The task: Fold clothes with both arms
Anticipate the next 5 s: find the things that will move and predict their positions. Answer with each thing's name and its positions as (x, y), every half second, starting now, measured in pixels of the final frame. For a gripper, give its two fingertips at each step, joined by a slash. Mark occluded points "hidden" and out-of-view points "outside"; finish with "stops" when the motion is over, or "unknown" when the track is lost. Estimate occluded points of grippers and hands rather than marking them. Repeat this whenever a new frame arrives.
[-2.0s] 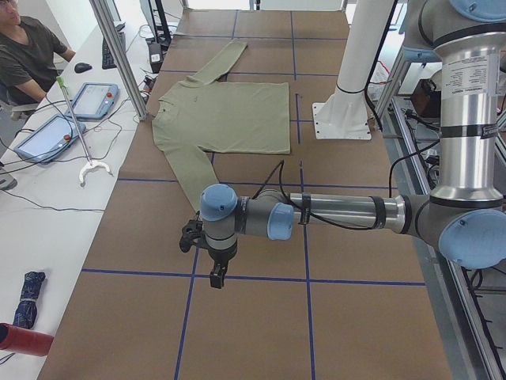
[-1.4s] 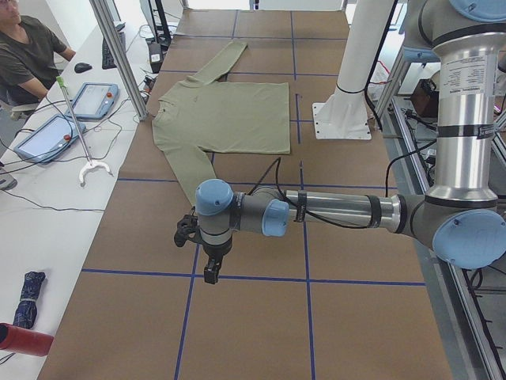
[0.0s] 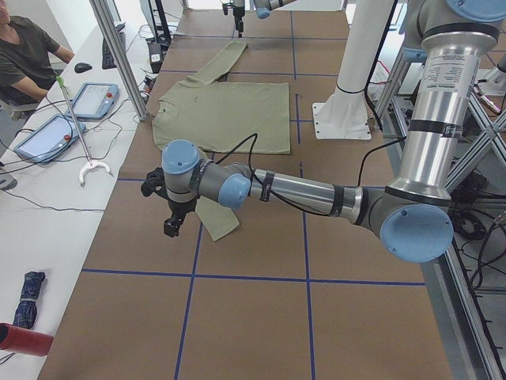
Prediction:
robot's right gripper: (241, 38)/(238, 31) (241, 43)/(238, 36) (242, 44)/(240, 38) (243, 45)/(241, 39) (242, 46)/(241, 42) (241, 45)/(240, 45) (231, 45)/(231, 45) (214, 52)/(214, 52) (203, 75)/(203, 74) (199, 100)/(199, 99) (201, 112)/(200, 111)

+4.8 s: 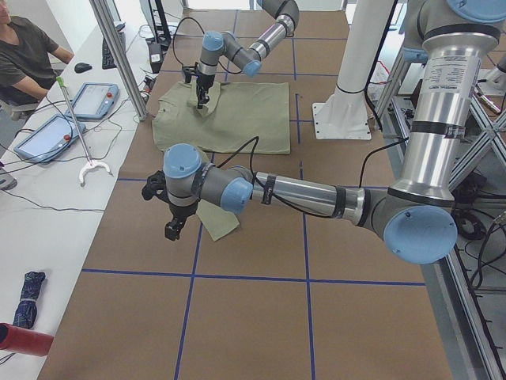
robot's left gripper: (177, 236)/(192, 214) (177, 236)/(192, 214) (177, 236)/(192, 214) (177, 236)/(192, 213) (177, 238)/(192, 215) (188, 242)/(196, 217) (214, 241)/(214, 217) (228, 234)/(224, 212) (229, 237)/(224, 216) (228, 241)/(224, 222) (229, 242)/(225, 223)
robot's right gripper: (200, 108)/(199, 108) (202, 115)/(202, 115) (205, 120)/(205, 120) (214, 130)/(213, 128) (219, 134)/(216, 124) (223, 113)/(222, 101) (221, 76)/(220, 66) (224, 53)/(222, 42) (228, 47)/(225, 38) stops

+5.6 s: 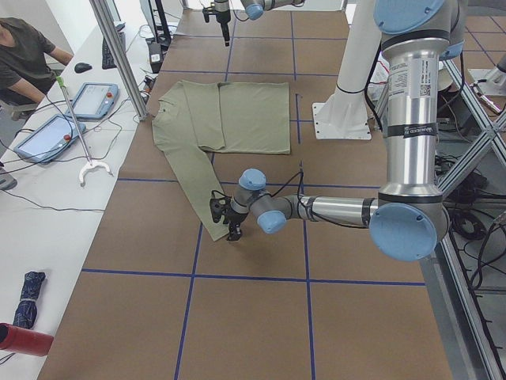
olive green long-sleeve shirt: (217, 130) (217, 129) (217, 129) (217, 127) (219, 123) (220, 120) stops
robot's left gripper: (229, 240)/(225, 223) (227, 232)/(226, 228) (226, 223)/(226, 223) (210, 196)/(210, 195) (191, 147)/(191, 146) (191, 97)/(190, 97) (216, 83)/(216, 82) (224, 85)/(223, 84) (236, 75)/(232, 66) (238, 83)/(233, 69) (242, 105)/(240, 91)
robot's right gripper: (228, 47)/(225, 38) (228, 47)/(226, 38) (229, 46)/(226, 38) (232, 40)/(230, 32) (234, 34)/(233, 25) (236, 29)/(235, 22) (237, 29)/(236, 22) (237, 29)/(236, 22) (237, 30)/(236, 23) (237, 29)/(237, 22) (243, 42)/(243, 35)

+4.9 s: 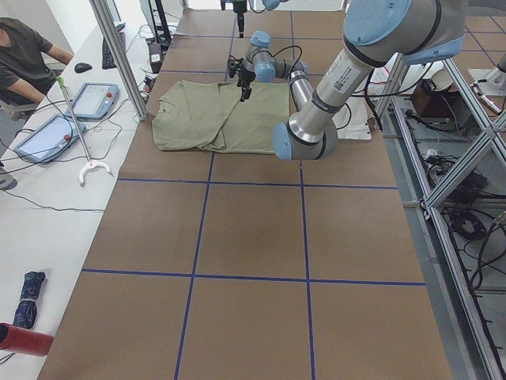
robot's left gripper: (242, 102)/(239, 88) (251, 121)/(252, 106) (256, 127)/(257, 112) (257, 126)/(257, 111) (257, 125)/(257, 110) (257, 126)/(257, 110) (257, 126)/(257, 111) (257, 127)/(257, 112) (258, 128)/(258, 113) (280, 138)/(277, 124) (288, 152)/(284, 139)
robot's right gripper: (242, 39)/(242, 32) (258, 57)/(259, 51) (282, 76)/(282, 68) (288, 84)/(288, 76) (288, 88)/(288, 79) (288, 90)/(287, 81) (288, 90)/(287, 82) (288, 87)/(288, 87) (288, 85)/(288, 84) (287, 82)/(287, 81) (286, 80)/(286, 80)

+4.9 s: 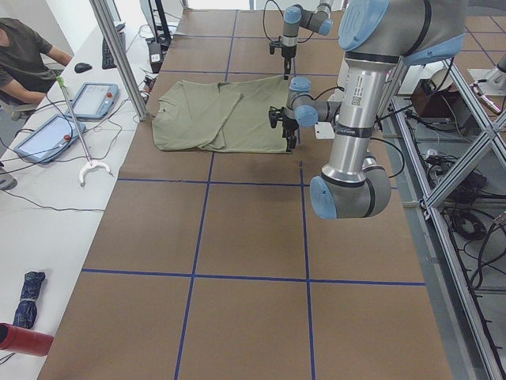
olive green long-sleeve shirt: (222, 116) (222, 116) (222, 116) (222, 116) (222, 115) (225, 113) (228, 112) (244, 112) (245, 114) (236, 116) (226, 117)
robot's left gripper: (288, 151)/(284, 138) (288, 155)/(285, 143) (288, 155)/(285, 144) (288, 154)/(286, 146) (288, 150)/(287, 148) (289, 144)/(289, 144) (296, 131)/(296, 131) (312, 124)/(312, 123) (314, 122)/(314, 122) (285, 125)/(285, 125) (252, 124)/(252, 124)
robot's right gripper: (286, 80)/(286, 80) (285, 79)/(285, 79) (284, 79)/(284, 79) (283, 78)/(283, 78) (283, 78)/(283, 78) (282, 76)/(282, 76) (284, 66)/(284, 66) (302, 61)/(302, 61) (303, 61)/(303, 60) (274, 59)/(274, 59) (242, 61)/(242, 61)

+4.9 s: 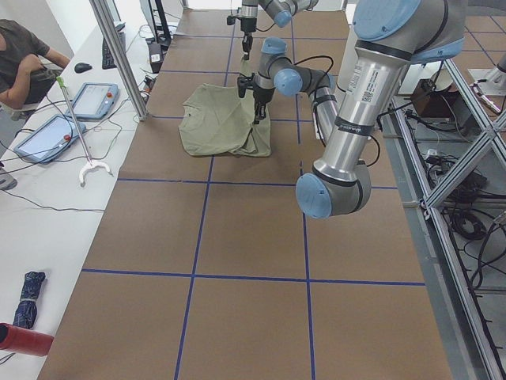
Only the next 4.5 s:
olive green long-sleeve shirt: (226, 117) (222, 118) (219, 119) stops
robot's left gripper: (255, 124)/(255, 124) (231, 127)/(231, 127) (211, 138)/(211, 138) (200, 144)/(200, 144) (192, 146)/(192, 146) (190, 145)/(189, 145) (190, 148)/(189, 142) (193, 145)/(190, 131) (199, 135)/(196, 121) (203, 132)/(200, 118)
robot's right gripper: (246, 61)/(246, 61) (219, 66)/(219, 66) (208, 73)/(209, 73) (205, 74)/(206, 74) (200, 75)/(200, 75) (201, 77)/(201, 76) (199, 79)/(203, 75) (203, 78)/(208, 72) (229, 81)/(233, 75) (241, 85)/(244, 78)

